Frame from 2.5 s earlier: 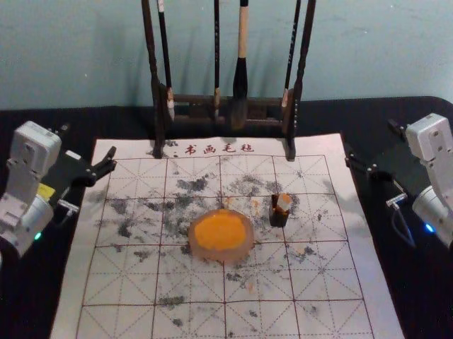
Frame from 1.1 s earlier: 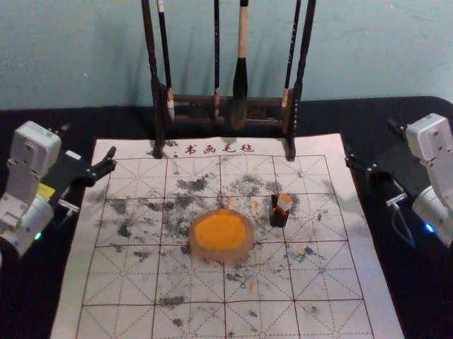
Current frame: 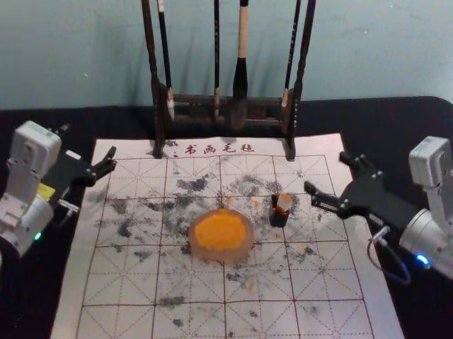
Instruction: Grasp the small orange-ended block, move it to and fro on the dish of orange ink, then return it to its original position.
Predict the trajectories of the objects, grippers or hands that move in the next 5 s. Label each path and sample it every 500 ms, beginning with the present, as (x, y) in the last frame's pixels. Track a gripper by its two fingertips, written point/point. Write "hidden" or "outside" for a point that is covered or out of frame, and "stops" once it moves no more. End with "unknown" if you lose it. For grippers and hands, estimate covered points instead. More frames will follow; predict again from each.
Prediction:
orange ink stick: (282, 207) (282, 207) (282, 207) (282, 207) (282, 207) (282, 205) (284, 200) (285, 196) (264, 183) (243, 171) (227, 178)
robot's right gripper: (306, 183)/(339, 155) (279, 203)/(310, 174) (269, 204)/(299, 176) (265, 209)/(294, 179) (266, 207)/(294, 179) (271, 201)/(288, 183) (280, 195)/(284, 191) (280, 185)/(284, 181) (281, 156)/(285, 152) (241, 147)/(244, 143) (217, 170)/(219, 165)

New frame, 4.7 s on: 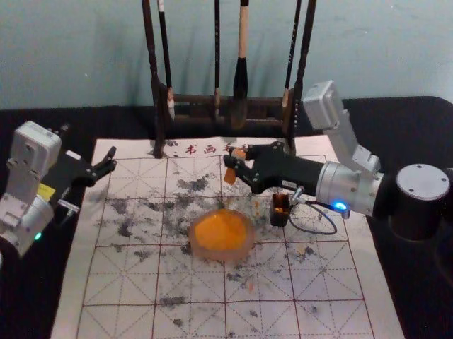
orange ink stick: (234, 166) (222, 186) (217, 202) (222, 210) (224, 208) (228, 209) (228, 214) (226, 221) (217, 218) (220, 213) (227, 213)
robot's right gripper: (227, 155)/(230, 151) (212, 178)/(215, 173) (206, 193)/(208, 188) (213, 199)/(215, 194) (214, 197)/(217, 193) (218, 197)/(220, 192) (223, 204)/(225, 199) (218, 211)/(220, 206) (207, 208)/(209, 203) (210, 198)/(212, 193) (219, 202)/(222, 198)

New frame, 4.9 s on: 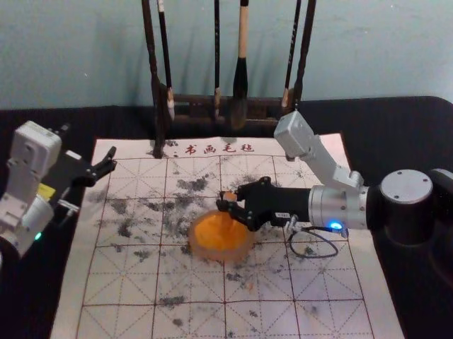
orange ink stick: (228, 211) (225, 222) (215, 222) (220, 210) (231, 214) (231, 216) (225, 213) (219, 210) (224, 211) (229, 189) (263, 163)
robot's right gripper: (218, 200)/(221, 195) (215, 211)/(217, 206) (206, 212)/(208, 207) (210, 200)/(212, 195) (223, 202)/(225, 197) (217, 215)/(220, 210) (204, 210)/(206, 205) (210, 199)/(213, 194) (215, 200)/(218, 195) (219, 179)/(222, 174) (258, 145)/(262, 141)

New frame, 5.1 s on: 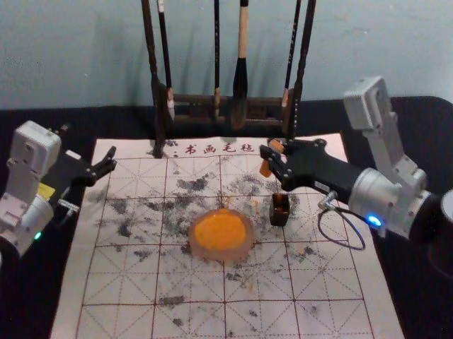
orange ink stick: (270, 158) (287, 184) (288, 188) (289, 191) (288, 194) (285, 196) (284, 199) stops
robot's right gripper: (264, 145)/(268, 142) (281, 172)/(286, 168) (286, 183)/(291, 180) (286, 178)/(290, 175) (283, 178)/(287, 175) (278, 183)/(283, 181) (275, 189)/(280, 187) (275, 190)/(279, 187) (268, 193)/(284, 183) (260, 197)/(291, 178) (285, 148)/(326, 130)

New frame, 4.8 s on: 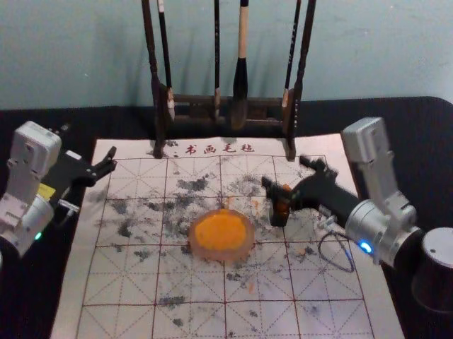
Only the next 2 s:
robot's right gripper: (264, 178)/(300, 157) (316, 154)/(359, 138) (317, 175)/(358, 160) stops

